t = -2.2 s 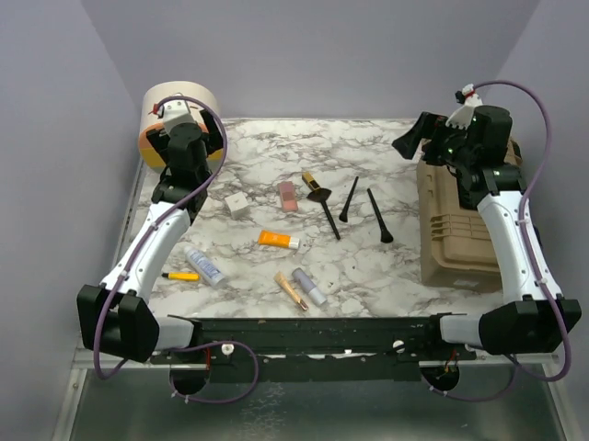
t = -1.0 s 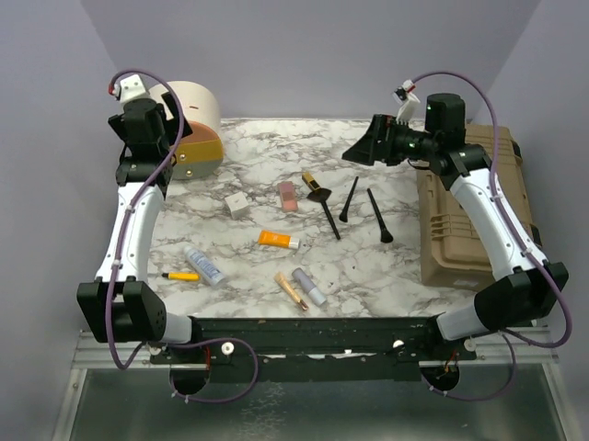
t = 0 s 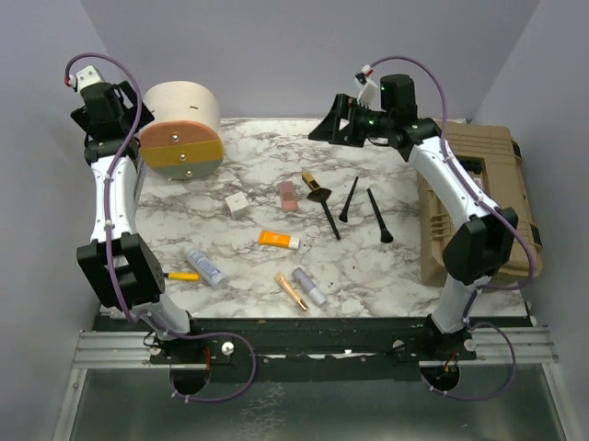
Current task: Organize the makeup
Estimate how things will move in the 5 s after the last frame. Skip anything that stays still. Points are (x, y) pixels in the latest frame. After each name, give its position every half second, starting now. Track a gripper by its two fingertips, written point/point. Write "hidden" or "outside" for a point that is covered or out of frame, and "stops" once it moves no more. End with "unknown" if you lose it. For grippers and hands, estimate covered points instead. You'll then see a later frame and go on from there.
round cream drawer organizer: (181, 130) (181, 130) (182, 130) (186, 131) (205, 132) (235, 134) (259, 134) (273, 137) (277, 140) stops
robot's left gripper: (107, 128)/(137, 109) (119, 130)/(145, 115) (127, 120)/(147, 109) (137, 119)/(155, 112) (161, 118)/(177, 114) (190, 117)/(205, 115) (218, 117)/(235, 118) (233, 120)/(251, 123) (238, 118)/(257, 119) (230, 122)/(250, 119) (219, 126)/(240, 122)
robot's right gripper: (309, 137)/(327, 141) (284, 127)/(301, 133) (277, 148)/(294, 156) (285, 156)/(304, 162) (287, 158)/(306, 165) (278, 132)/(298, 136) (287, 130)/(304, 135) (297, 140)/(313, 143) (301, 144)/(318, 147) (298, 147)/(315, 150) (298, 138)/(316, 142)

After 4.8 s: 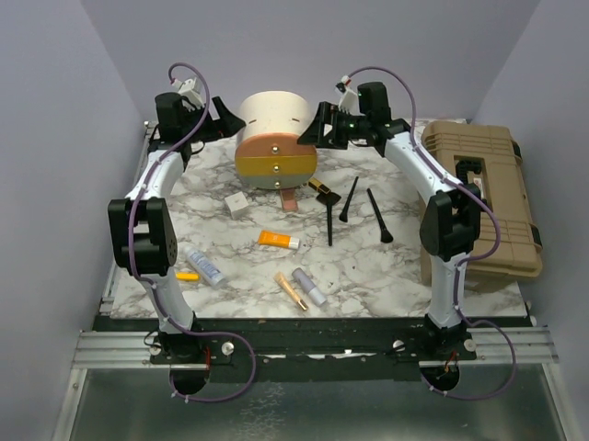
robot's left gripper: (223, 126)/(243, 122) (210, 131)/(233, 124) (223, 140)/(244, 137) (253, 165)/(278, 164) (243, 159)/(269, 159) (275, 162)/(296, 161) (267, 151)/(288, 148) (269, 155)/(282, 153) (267, 151)/(280, 149) (272, 150)/(278, 149) (271, 155)/(277, 154)
robot's right gripper: (297, 142)/(314, 146) (304, 128)/(324, 133) (311, 128)/(327, 138) (315, 130)/(334, 141) (325, 139)/(338, 154) (321, 132)/(335, 146) (323, 138)/(338, 152) stops

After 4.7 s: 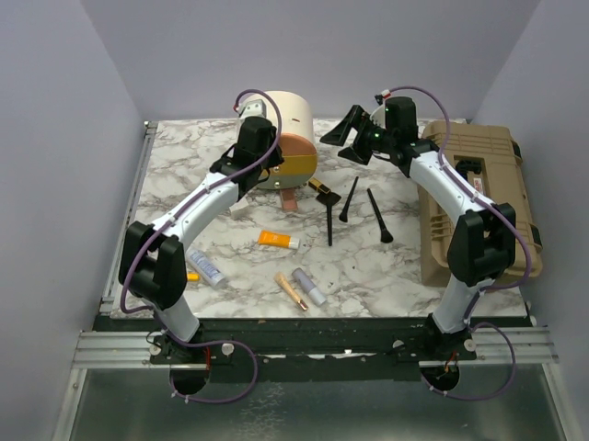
robot's left gripper: (272, 151)/(278, 150) (270, 160)/(276, 159) (268, 169)/(274, 168) (267, 173)/(275, 172) (263, 175)/(278, 173) (250, 176)/(270, 174) (245, 176)/(264, 172) (246, 176)/(264, 172) (245, 176)/(263, 172) stops
robot's right gripper: (323, 140)/(339, 153) (323, 142)/(339, 155) (324, 146)/(342, 158) (334, 150)/(356, 158) (338, 166)/(362, 174) (341, 190)/(353, 194) (325, 220)/(337, 222) (329, 222)/(340, 223) (334, 189)/(365, 192) (320, 222)/(334, 223) (328, 225)/(334, 225)

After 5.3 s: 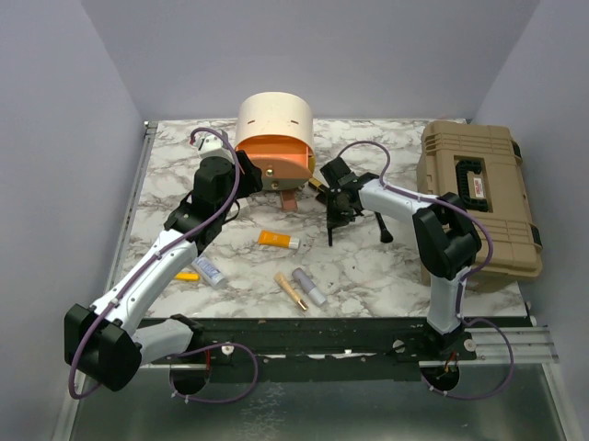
black fan brush: (329, 212) (330, 213) (336, 196) (341, 179) (332, 166) (332, 157) (331, 155) (329, 156) (325, 159) (320, 159) (314, 154)
robot's left gripper: (241, 174)/(260, 170) (243, 175)/(261, 170) (246, 174)/(264, 170) (254, 174)/(272, 171) (262, 170)/(277, 167) (265, 168)/(277, 166) (265, 169)/(277, 167) (265, 173)/(276, 171) stops
robot's right gripper: (331, 226)/(332, 226) (333, 227)/(336, 227) (340, 223)/(340, 223) (344, 200)/(345, 200) (336, 188)/(337, 188) (337, 174)/(337, 174) (337, 179)/(337, 179) (336, 180)/(336, 180) (332, 183)/(332, 183) (329, 186)/(329, 186) (326, 173)/(326, 173)

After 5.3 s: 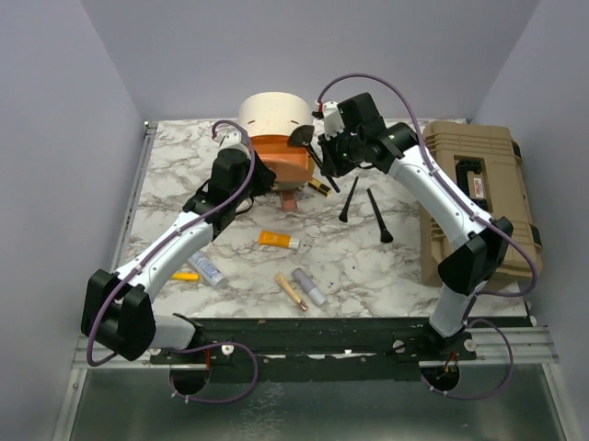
black fan brush: (310, 151) (301, 150) (292, 151) (283, 146) (278, 143) (277, 156) (275, 162) (274, 165) stops
robot's right gripper: (325, 171)/(325, 171) (319, 163)/(319, 163) (308, 169)/(308, 169) (299, 165)/(300, 164) (292, 160)/(294, 157) (288, 162)/(294, 156) (302, 162)/(313, 155) (310, 174)/(319, 170) (308, 168)/(309, 168) (301, 169)/(304, 167) (331, 156)/(347, 153)

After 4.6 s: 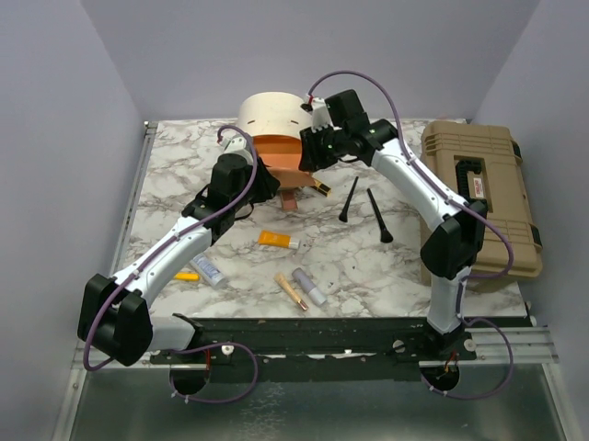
slim black makeup brush: (348, 201) (348, 201) (348, 201) (348, 201) (348, 201) (348, 203) (348, 206) (349, 208) (348, 202) (340, 177) (335, 162)
robot's left gripper: (272, 183)/(280, 182) (268, 184)/(284, 181) (253, 177)/(272, 174) (243, 173)/(265, 169) (233, 169)/(257, 164) (238, 170)/(261, 166) (243, 168)/(265, 164) (246, 166)/(268, 162) (246, 166)/(268, 162) (240, 164)/(262, 160) (243, 173)/(264, 171)
robot's right gripper: (300, 168)/(308, 165) (338, 160)/(354, 158) (351, 189)/(363, 193) (342, 204)/(353, 208) (344, 204)/(351, 206) (349, 210)/(354, 211) (347, 215)/(352, 215) (347, 216)/(350, 216) (351, 210)/(353, 210) (352, 191)/(354, 191) (329, 163)/(330, 162)

